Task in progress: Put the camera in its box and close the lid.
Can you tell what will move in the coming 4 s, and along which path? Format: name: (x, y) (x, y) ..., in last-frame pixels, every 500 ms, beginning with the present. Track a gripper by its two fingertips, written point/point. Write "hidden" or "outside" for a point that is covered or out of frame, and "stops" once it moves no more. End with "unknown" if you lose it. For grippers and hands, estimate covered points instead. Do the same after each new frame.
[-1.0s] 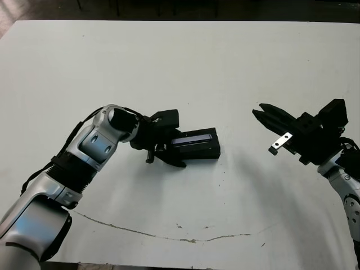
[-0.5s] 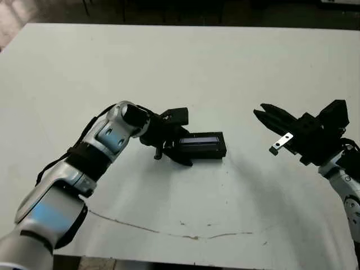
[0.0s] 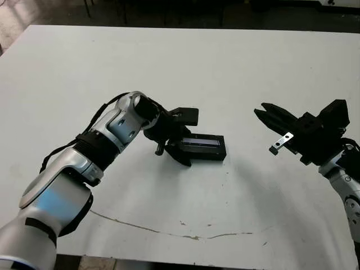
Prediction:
left gripper: (192, 135)/(191, 166) (190, 132)/(188, 171) (170, 121)/(173, 163) (123, 99)/(138, 137) (135, 83)/(160, 100) (198, 116)/(207, 119) (187, 127)/(195, 130) (129, 90)/(139, 91) (94, 69)/(105, 68)
right gripper: (254, 110)/(261, 103) (252, 110)/(260, 103) (251, 109)/(258, 103) (249, 109)/(256, 103) (248, 106)/(255, 100) (250, 103)/(257, 98) (251, 101)/(259, 96) (254, 94)/(263, 89) (256, 89)/(265, 85)

